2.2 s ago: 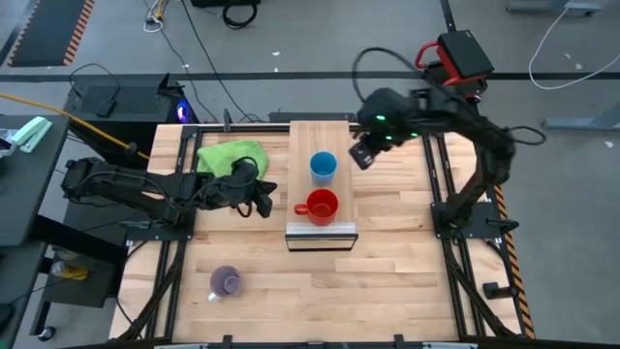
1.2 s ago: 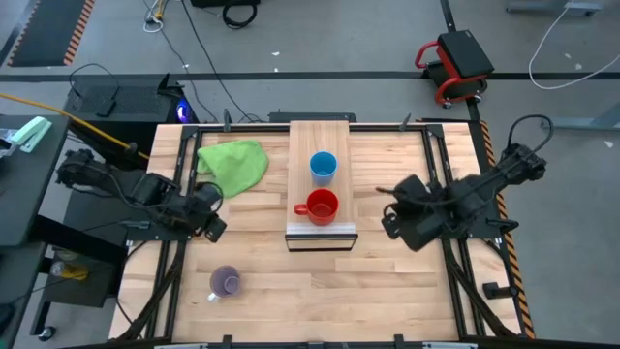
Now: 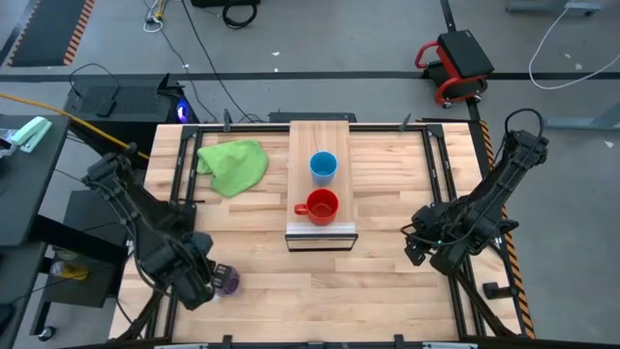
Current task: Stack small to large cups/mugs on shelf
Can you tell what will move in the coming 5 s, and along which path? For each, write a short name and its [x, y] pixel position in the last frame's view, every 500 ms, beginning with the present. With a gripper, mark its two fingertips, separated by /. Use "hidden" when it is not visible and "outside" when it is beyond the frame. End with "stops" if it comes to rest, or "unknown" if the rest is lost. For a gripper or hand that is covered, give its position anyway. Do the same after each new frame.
purple mug with white handle: [225, 282] [225, 282] [225, 282] [225, 282] [226, 282] [229, 283] [237, 278] [250, 265] [253, 248] [255, 229] [254, 202]
robot's left gripper: [206, 272]/[210, 273] [206, 276]/[212, 278] [207, 281]/[214, 282] [207, 285]/[213, 287] [209, 286]/[215, 287] [212, 287]/[217, 288] [222, 275]/[223, 276] [236, 261]/[237, 261] [239, 244]/[240, 244] [242, 224]/[243, 225] [242, 197]/[243, 197]

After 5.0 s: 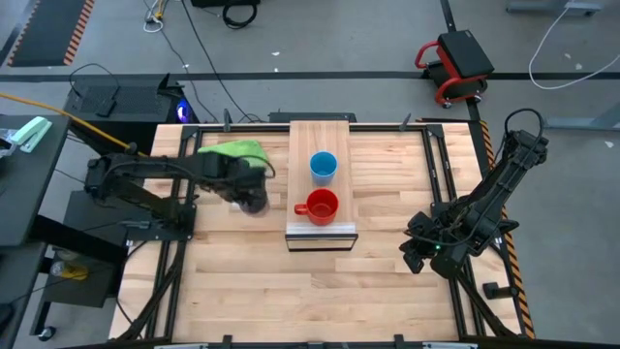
purple mug with white handle: [254, 202] [255, 161] [273, 142] [292, 123] [296, 126] [300, 128] [301, 133] [303, 134] [305, 135] stops
robot's left gripper: [242, 197]/[243, 197] [243, 155]/[243, 155] [253, 120]/[253, 120] [278, 113]/[278, 113] [286, 111]/[286, 112] [288, 117]/[288, 117] [290, 123]/[290, 123] [291, 123]/[292, 123] [294, 123]/[295, 123] [299, 123]/[301, 124] [302, 124]/[303, 124]
robot's right gripper: [400, 249]/[402, 247] [393, 238]/[395, 236] [392, 235]/[394, 234] [388, 211]/[391, 210] [374, 165]/[375, 165] [346, 142]/[346, 142] [327, 131]/[327, 131] [327, 133]/[327, 133] [323, 138]/[323, 138] stops

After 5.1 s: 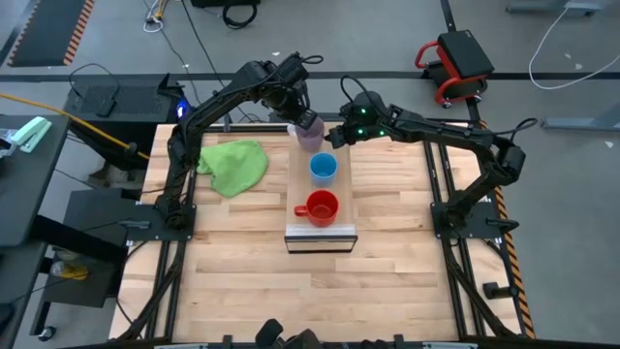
robot's left gripper: [302, 123]/[304, 124] [302, 122]/[306, 124] [298, 116]/[304, 119] [266, 111]/[273, 115] [260, 112]/[264, 116] [271, 112]/[274, 115] [278, 115]/[279, 116] [288, 124]/[289, 125] [295, 129]/[296, 131] [293, 126]/[294, 127] [281, 135]/[281, 136]
robot's right gripper: [325, 137]/[325, 137] [326, 138]/[326, 138] [326, 138]/[326, 138] [326, 137]/[327, 137] [335, 125]/[336, 125] [345, 127]/[346, 127] [340, 128]/[340, 128] [332, 135]/[332, 135] stops

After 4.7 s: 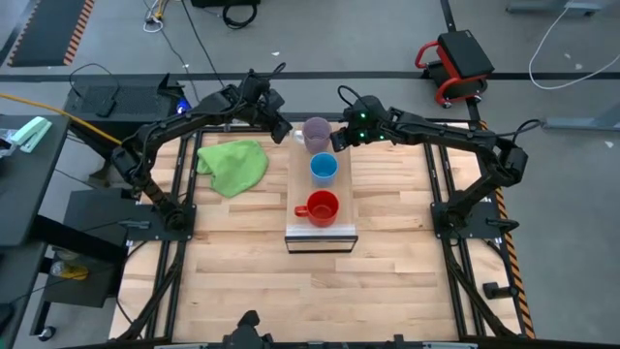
robot's left gripper: [292, 126]/[293, 127] [284, 139]/[285, 141] [292, 132]/[294, 135] [295, 134]/[297, 137] [290, 131]/[293, 134] [291, 145]/[293, 148] [292, 139]/[294, 142] [296, 139]/[298, 142] [295, 139]/[297, 142] [294, 139]/[296, 141] [272, 131]/[274, 132]
robot's right gripper: [332, 138]/[332, 138] [332, 138]/[332, 138] [332, 137]/[333, 137] [332, 137]/[333, 137] [332, 138]/[333, 138] [339, 137]/[339, 137] [338, 140]/[339, 139] [338, 139]/[339, 139] [338, 139]/[339, 139] [338, 139]/[339, 139] [357, 135]/[358, 134]

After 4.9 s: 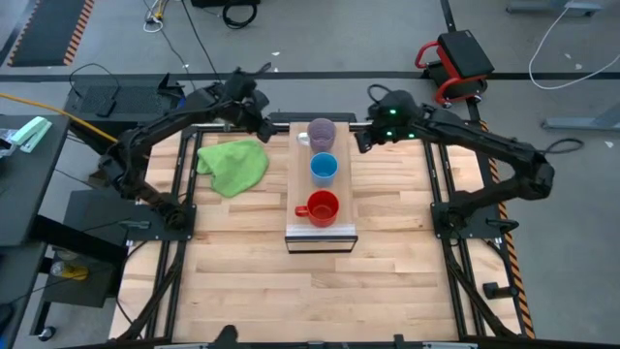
robot's left gripper: [277, 132]/[279, 134] [252, 128]/[255, 130] [230, 136]/[232, 138] [212, 146]/[214, 148] [208, 160]/[206, 163] [214, 170]/[213, 174] [179, 163]/[176, 169] [172, 158]/[170, 163] [194, 165]/[193, 169] [214, 172]/[213, 176] [226, 179]/[225, 184]
robot's right gripper: [352, 136]/[353, 136] [382, 146]/[382, 145] [406, 161]/[406, 161] [416, 168]/[416, 168] [473, 182]/[472, 182] [471, 207]/[470, 207] [522, 188]/[521, 187] [540, 181]/[538, 180] [501, 177]/[500, 176] [471, 190]/[470, 189] [462, 193]/[461, 192]

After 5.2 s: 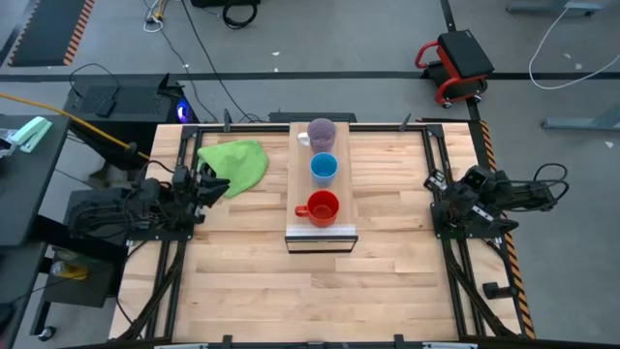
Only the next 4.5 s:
robot's left gripper: [230, 181]/[229, 186] [232, 182]/[231, 187] [238, 188]/[238, 192] stops
robot's right gripper: [452, 196]/[451, 196] [415, 213]/[414, 213] [395, 217]/[395, 216] [389, 214]/[389, 213] stops

